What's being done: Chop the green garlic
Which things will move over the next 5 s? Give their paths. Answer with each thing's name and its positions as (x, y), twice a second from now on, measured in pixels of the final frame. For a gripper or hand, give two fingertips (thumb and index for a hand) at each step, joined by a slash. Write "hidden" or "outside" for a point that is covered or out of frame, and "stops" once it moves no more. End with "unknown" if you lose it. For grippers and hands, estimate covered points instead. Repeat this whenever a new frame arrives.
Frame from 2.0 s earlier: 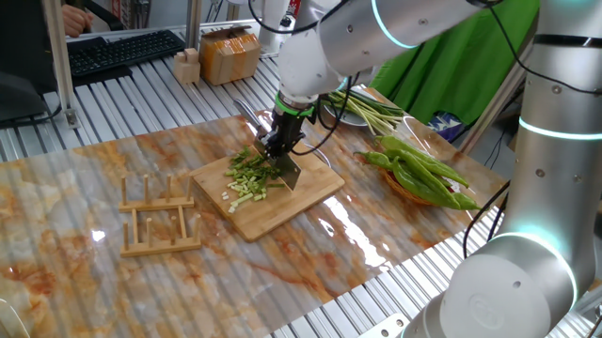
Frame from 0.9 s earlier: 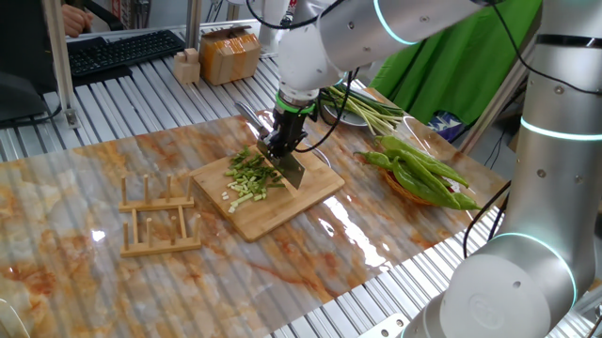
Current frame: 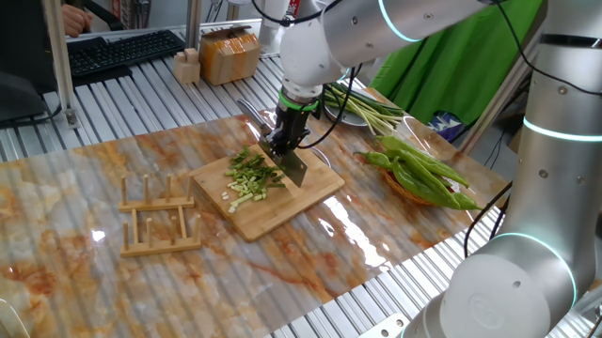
gripper: (279, 161)/(279, 161) (278, 164)/(278, 163) (278, 165)/(279, 164) (277, 164)/(278, 164) (276, 163)/(276, 163) (277, 166)/(277, 166) (276, 162)/(276, 162) (277, 159)/(278, 159) (278, 157)/(279, 157) (273, 155)/(273, 155) (266, 152)/(266, 151)

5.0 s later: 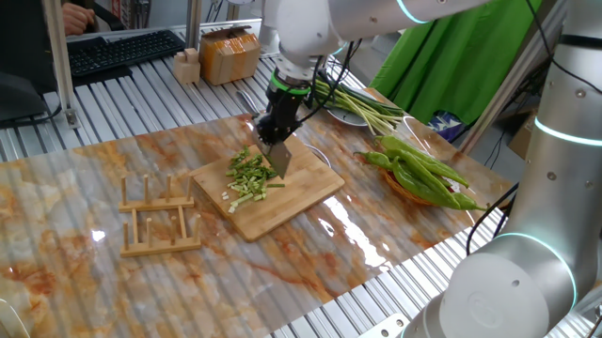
steel cleaver: (266, 139) (259, 138) (245, 137) (236, 142) (230, 149) (229, 150) (229, 151) (229, 151) (225, 150) (209, 155) (192, 163)
gripper: (266, 152)/(267, 151) (256, 151)/(256, 151) (244, 151)/(244, 151) (233, 158)/(233, 158) (229, 164)/(230, 164) (229, 165)/(229, 165) (229, 165)/(229, 165) (229, 165)/(229, 165) (227, 165)/(228, 165) (211, 171)/(211, 171) (192, 179)/(193, 179)

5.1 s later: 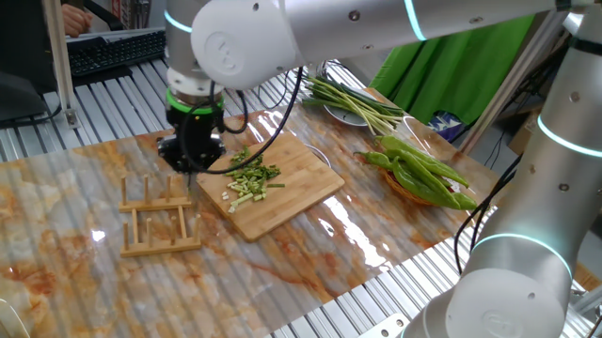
steel cleaver: (189, 164) (185, 169) (182, 175) (180, 183) (181, 190) (183, 195) stops
gripper: (188, 182)/(189, 182) (184, 187)/(184, 187) (181, 191)/(182, 191) (177, 199)/(178, 199) (177, 203)/(177, 203) (180, 209)/(180, 209) (179, 211)/(180, 211) (180, 211)/(181, 211) (180, 212)/(180, 212) (180, 212)/(180, 212) (175, 212)/(184, 212)

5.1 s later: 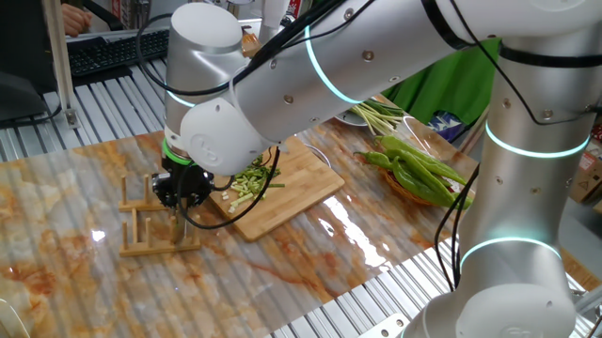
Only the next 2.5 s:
human hand: (88, 13)/(89, 23) (88, 13)/(89, 23) (88, 13)/(89, 24) (88, 14)/(89, 24) (95, 21)/(101, 27) (134, 19)/(145, 18)
gripper: (175, 212)/(184, 212) (174, 208)/(184, 207) (177, 199)/(187, 199) (186, 189)/(196, 188) (205, 175)/(210, 174) (222, 162)/(222, 162)

